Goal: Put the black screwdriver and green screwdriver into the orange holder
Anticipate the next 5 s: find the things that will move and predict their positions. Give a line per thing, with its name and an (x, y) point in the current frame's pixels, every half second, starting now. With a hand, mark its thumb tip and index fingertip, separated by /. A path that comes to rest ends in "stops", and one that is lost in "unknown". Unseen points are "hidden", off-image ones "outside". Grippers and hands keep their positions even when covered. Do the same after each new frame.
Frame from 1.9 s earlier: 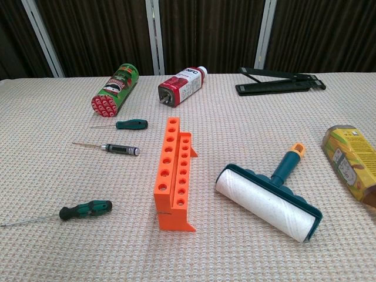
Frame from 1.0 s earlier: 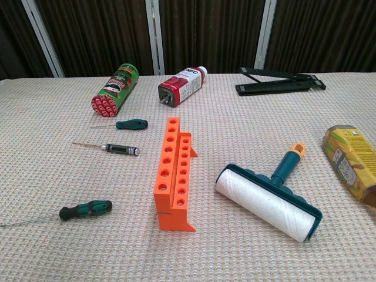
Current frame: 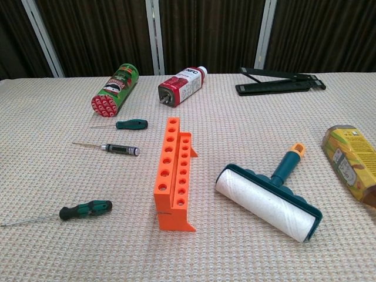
black screwdriver: (110, 148) (110, 148) (110, 148) (110, 148) (110, 148) (112, 146) (119, 136) (134, 114) (155, 78) (162, 60) (161, 68)
five-fingered robot hand: outside (75, 132)/(89, 113) (110, 139)/(119, 125) (129, 150)/(136, 139) (131, 155)/(135, 145) (135, 152)/(136, 144) (139, 136)/(140, 129) (146, 103)/(146, 95) (150, 47)/(148, 38) (150, 19)/(148, 10) (152, 30)/(150, 21)

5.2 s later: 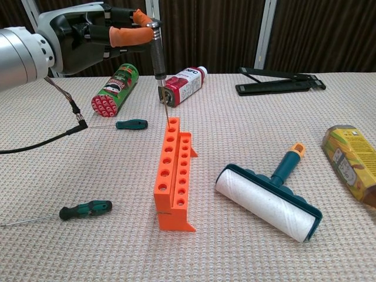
black screwdriver: (160, 70) (163, 82) (164, 98) (162, 115) (160, 126) (158, 129) (157, 130) (159, 130) (153, 136) stops
orange holder: (175, 175) (175, 175) (173, 176) (170, 180) (168, 183) (167, 184) (165, 186) (167, 185) (165, 194) stops
five-fingered robot hand: (152, 34)/(150, 25) (157, 43)/(156, 35) (158, 63)/(157, 55) (159, 85)/(159, 75) (157, 96)/(157, 87) (158, 101)/(159, 91) (162, 105)/(162, 95) (165, 105)/(165, 96) (157, 92)/(174, 88) (160, 81)/(184, 85) (169, 74)/(197, 85)

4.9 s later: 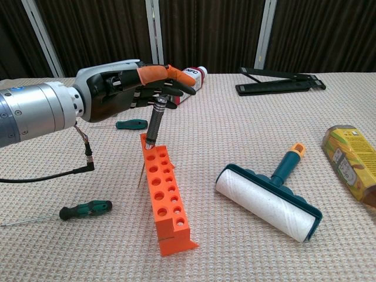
black screwdriver: (151, 138) (151, 138) (152, 138) (152, 138) (149, 139) (145, 140) stops
five-fingered robot hand: (167, 72)/(194, 83) (177, 84)/(208, 96) (176, 84)/(206, 98) (166, 81)/(193, 94) (157, 80)/(180, 92) (150, 80)/(173, 93) (142, 79)/(165, 92) (138, 80)/(159, 92) (139, 81)/(161, 93) (142, 83)/(164, 95) (148, 84)/(171, 96)

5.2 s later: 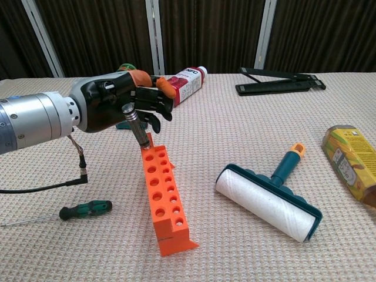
green screwdriver: (124, 125) (124, 125) (124, 125) (124, 125) (124, 125) (124, 125) (124, 125) (124, 125) (124, 125) (126, 112) (123, 78)
five-fingered robot hand: (150, 83)/(173, 96) (153, 72)/(184, 71) (116, 36)/(141, 28) (67, 79)/(87, 75) (58, 114)/(71, 100) (101, 120)/(113, 105) (124, 127)/(133, 109) (135, 129)/(141, 116) (138, 129)/(144, 120) (142, 113)/(146, 105) (135, 70)/(139, 61)

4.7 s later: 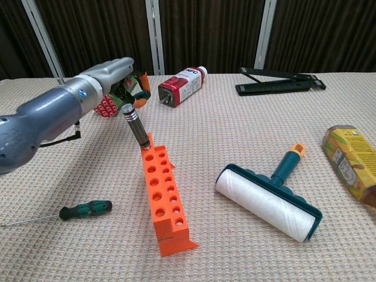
green screwdriver: (129, 101) (118, 57) (115, 10) (133, 40) (156, 83) (167, 122) (161, 128) (159, 134) (161, 139) (166, 136) (167, 139)
five-fingered robot hand: (146, 100)/(148, 93) (125, 43)/(130, 34) outside (117, 0)/(138, 0) (149, 37)/(175, 37) (167, 95)/(190, 86) (161, 103)/(182, 94) (158, 110)/(178, 101) (160, 114)/(180, 106) (166, 112)/(186, 104) (169, 116)/(187, 107)

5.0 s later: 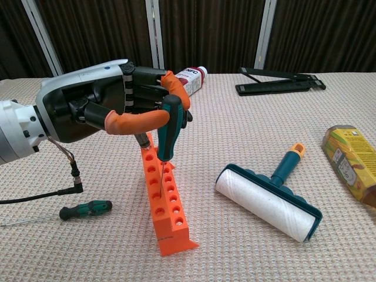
green screwdriver: (167, 139) (166, 139) (182, 182) (181, 183) (180, 183) (180, 183) (180, 183) (180, 182) (179, 183) (184, 163) (180, 157)
five-fingered robot hand: (169, 116)/(187, 107) (167, 116)/(186, 108) (166, 107)/(203, 86) (155, 83)/(204, 80) (179, 105)/(224, 103) (210, 137)/(246, 113) (210, 163)/(241, 126) (205, 170)/(237, 145) (211, 173)/(227, 189) (214, 144)/(223, 163) (209, 134)/(216, 156)

